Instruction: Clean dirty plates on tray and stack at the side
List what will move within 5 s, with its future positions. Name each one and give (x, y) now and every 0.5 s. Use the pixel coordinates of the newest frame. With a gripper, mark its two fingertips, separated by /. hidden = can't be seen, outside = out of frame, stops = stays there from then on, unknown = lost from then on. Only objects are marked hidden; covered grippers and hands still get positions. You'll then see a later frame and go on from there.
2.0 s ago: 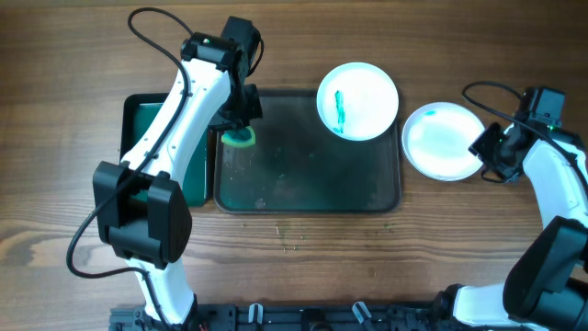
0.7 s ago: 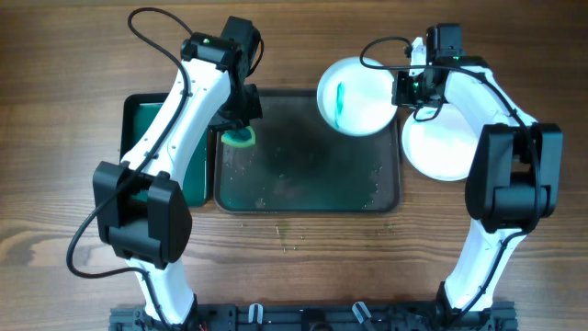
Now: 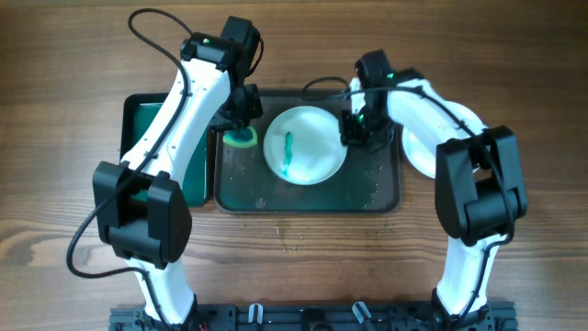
white plate with green smear: (305, 144) (298, 148) (296, 151) (295, 151) (294, 152) (294, 154) (294, 155) (309, 146) (331, 131) stops
green and yellow sponge: (241, 136) (262, 149) (272, 163) (284, 162) (295, 150) (299, 138) (273, 136) (250, 133) (240, 130) stops
robot's left gripper: (241, 126)/(241, 126) (261, 129)/(262, 129) (274, 158)/(275, 158) (296, 156)/(296, 156) (282, 164)/(282, 164) (291, 148)/(292, 148) (264, 170)/(264, 170) (246, 122)/(246, 122) (240, 120)/(240, 119) stops
robot's right gripper: (345, 144)/(345, 144) (331, 153)/(331, 153) (331, 153)/(331, 153) (333, 154)/(333, 154) (331, 155)/(332, 155) (332, 156)/(332, 156) (330, 157)/(331, 157) (352, 153)/(352, 153) (387, 110)/(387, 110) (388, 97)/(388, 97) (366, 114)/(366, 114)

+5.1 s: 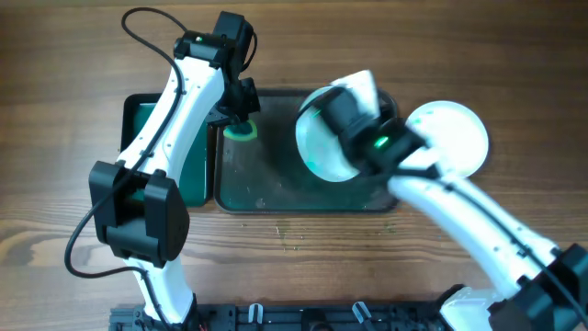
white plate with green smear: (333, 133) (413, 135) (443, 137) stops
green and yellow sponge: (240, 130) (240, 130) (239, 131) (178, 143) (173, 165) (179, 164) stops
robot's left gripper: (240, 120)/(240, 120) (240, 120)/(240, 119) (239, 119)/(239, 119) (179, 132)/(179, 132) (170, 154)/(175, 153) (158, 146)/(178, 142) (134, 114)/(183, 103) stops
robot's right gripper: (372, 118)/(372, 118) (466, 145)/(466, 145) (477, 151)/(485, 158) (453, 135)/(473, 150) (410, 132)/(432, 140) (401, 125)/(440, 133) (436, 139)/(489, 132) (438, 154)/(496, 137) (391, 183)/(441, 150) (384, 191)/(430, 168) (398, 178)/(450, 159)

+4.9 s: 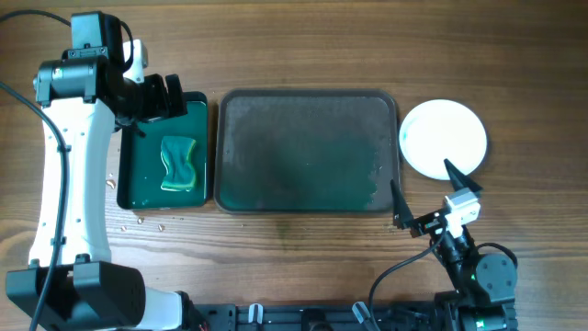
robot's left gripper: (135, 114)/(183, 103) (135, 114)/(183, 103) (135, 114)/(183, 103) (131, 105)/(186, 99) (140, 131)/(197, 135) (159, 168)/(209, 175) (161, 169)/(211, 176) (166, 174)/(214, 180) stops

